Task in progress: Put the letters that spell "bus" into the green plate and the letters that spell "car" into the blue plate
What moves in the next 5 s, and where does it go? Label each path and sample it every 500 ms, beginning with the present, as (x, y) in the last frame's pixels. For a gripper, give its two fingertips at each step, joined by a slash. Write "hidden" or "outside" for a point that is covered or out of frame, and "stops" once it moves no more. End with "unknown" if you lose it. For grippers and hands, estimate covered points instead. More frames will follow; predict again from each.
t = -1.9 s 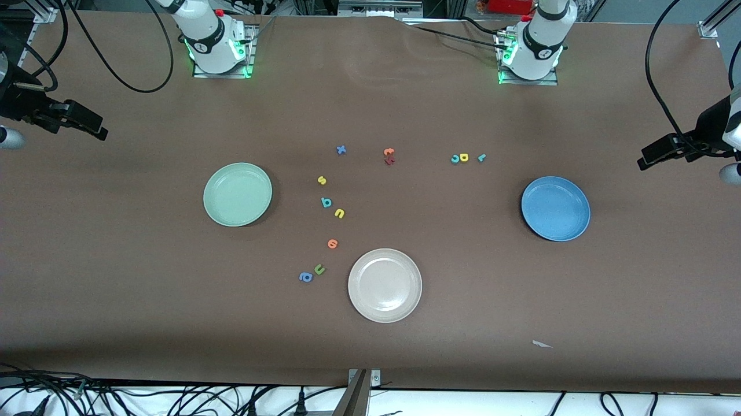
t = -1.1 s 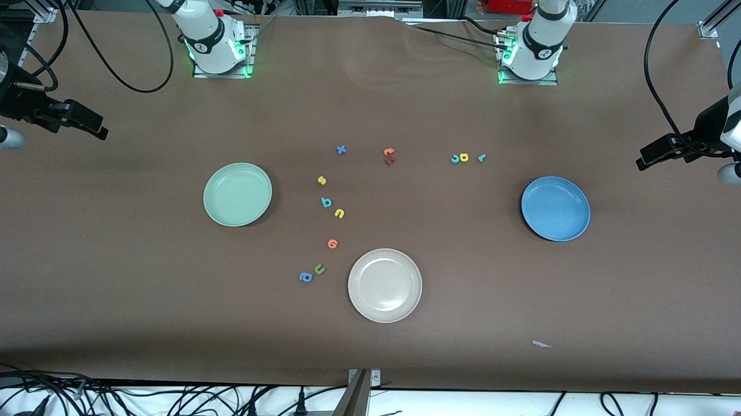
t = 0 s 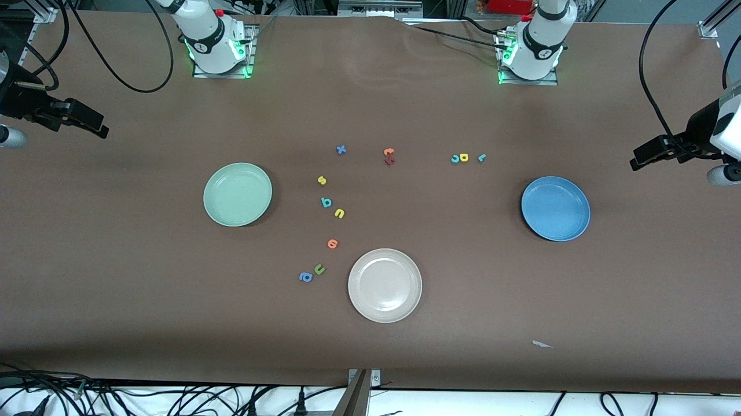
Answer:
robot's left gripper: (633, 165)/(676, 158) (634, 166)/(677, 158) (632, 165)/(674, 158) (631, 164)/(673, 157) (628, 165)/(669, 158) (623, 164)/(665, 158) (620, 164)/(661, 157) (620, 164)/(661, 157) (619, 164)/(660, 157) (593, 163)/(630, 158) (536, 155)/(570, 153)
robot's right gripper: (61, 128)/(105, 134) (61, 127)/(105, 134) (61, 127)/(105, 133) (61, 127)/(105, 133) (62, 126)/(105, 132) (62, 126)/(105, 132) (62, 126)/(105, 132) (62, 126)/(105, 132) (62, 125)/(106, 132) (136, 149)/(178, 149) (225, 191)/(262, 188)

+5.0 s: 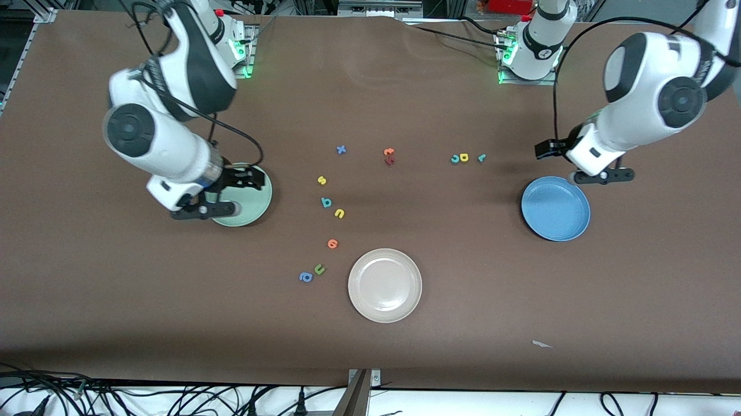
robot's left gripper: (537, 155)/(571, 153) (507, 154)/(535, 153) (492, 155)/(519, 154) (485, 157)/(509, 157) (477, 157)/(499, 156) (475, 159)/(496, 158) (478, 159)/(489, 159) stops
robot's right gripper: (224, 191)/(260, 188) (292, 200)/(320, 196) (309, 209)/(332, 206) (318, 203)/(333, 200) (317, 202)/(332, 199) (319, 204)/(330, 202) (317, 205)/(326, 204) (268, 203)/(278, 203) (246, 197)/(255, 196) (240, 191)/(252, 191) (233, 196)/(264, 195)

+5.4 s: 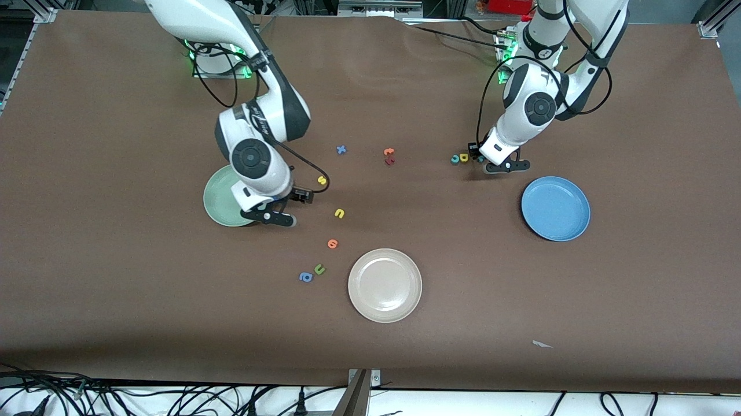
teal letter r: (482, 157) (482, 157) (482, 157) hidden hidden (483, 161) (483, 161) hidden hidden hidden (565, 207)
robot's left gripper: (473, 157)/(484, 156) (473, 157)/(484, 156) (473, 157)/(484, 156) (477, 158)/(488, 158) (479, 158)/(486, 158) (481, 158)/(484, 158) (482, 160)/(485, 160) (508, 164)/(512, 164) (573, 178)/(576, 178) (566, 197)/(569, 197) (565, 204)/(575, 203)
robot's right gripper: (276, 195)/(303, 201) (300, 201)/(325, 212) (306, 203)/(330, 213) (318, 208)/(337, 218) (332, 208)/(349, 218) (336, 213)/(345, 217) (336, 213)/(345, 217) (336, 213)/(344, 218) stops

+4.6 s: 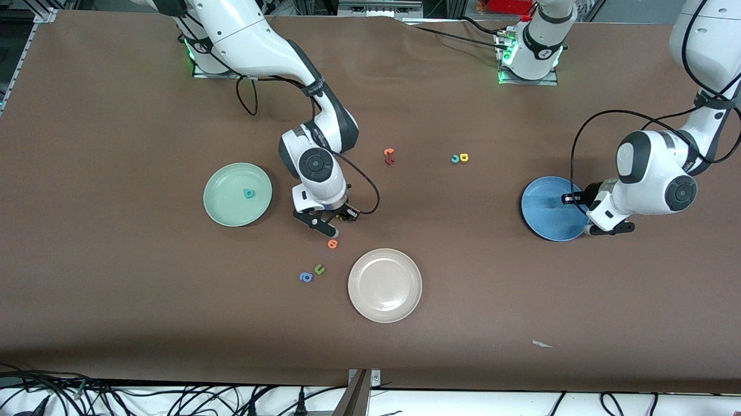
robot's left gripper: (564, 199)/(567, 199) (565, 207)/(580, 206) (554, 202)/(585, 198) (503, 184)/(533, 180) (465, 170)/(492, 165) (463, 161)/(490, 156) (456, 162)/(482, 154) (460, 157)/(486, 150) (459, 155)/(484, 148) (460, 152)/(486, 149) (458, 156)/(485, 157)
robot's right gripper: (336, 214)/(343, 218) (326, 211)/(333, 215) (287, 205)/(295, 208) (260, 201)/(268, 203) (230, 196)/(239, 197) (217, 194)/(225, 195) (206, 194)/(231, 197) (213, 197)/(242, 200) (238, 194)/(266, 199) (247, 192)/(274, 200) (253, 191)/(280, 200)

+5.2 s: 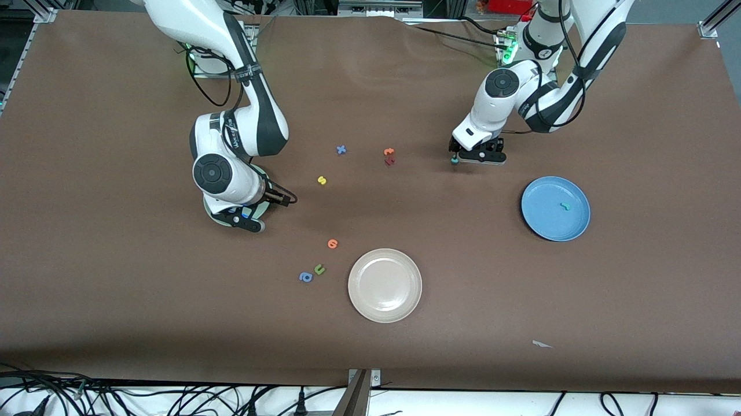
robot's right gripper: (254, 191)/(280, 200) (258, 191)/(284, 202) (264, 190)/(290, 201) (264, 190)/(290, 201) (265, 192)/(290, 203) (265, 192)/(290, 203) (265, 192)/(290, 203) (264, 193)/(290, 203) (265, 193)/(291, 204) (270, 191)/(294, 205) (290, 181)/(310, 197)

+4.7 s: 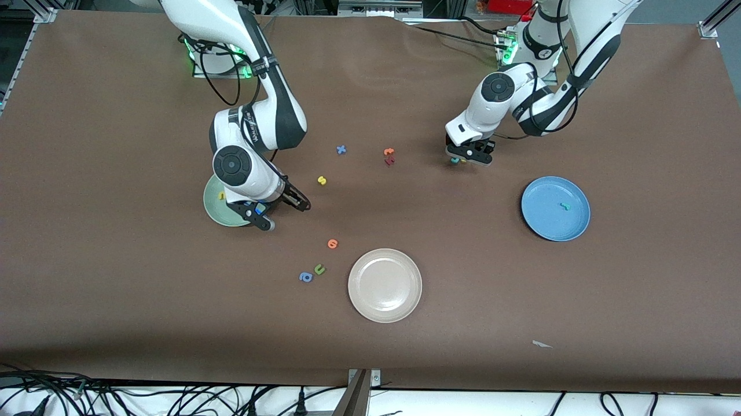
robot's left gripper: (454, 151)/(472, 156) (456, 151)/(471, 156) (456, 153)/(471, 157) (458, 154)/(472, 159) (460, 157)/(471, 160) (461, 157)/(470, 160) (462, 158)/(470, 160) (485, 176)/(494, 177) (522, 198)/(531, 198) (552, 198)/(561, 198) (543, 200)/(553, 199)
robot's right gripper: (276, 189)/(299, 204) (299, 177)/(318, 193) (305, 173)/(322, 187) (308, 173)/(324, 186) (311, 175)/(325, 186) (316, 178)/(323, 183) (314, 179)/(321, 184) (256, 179)/(264, 183) (228, 178)/(236, 180) (223, 178)/(236, 182) (219, 178)/(248, 185)

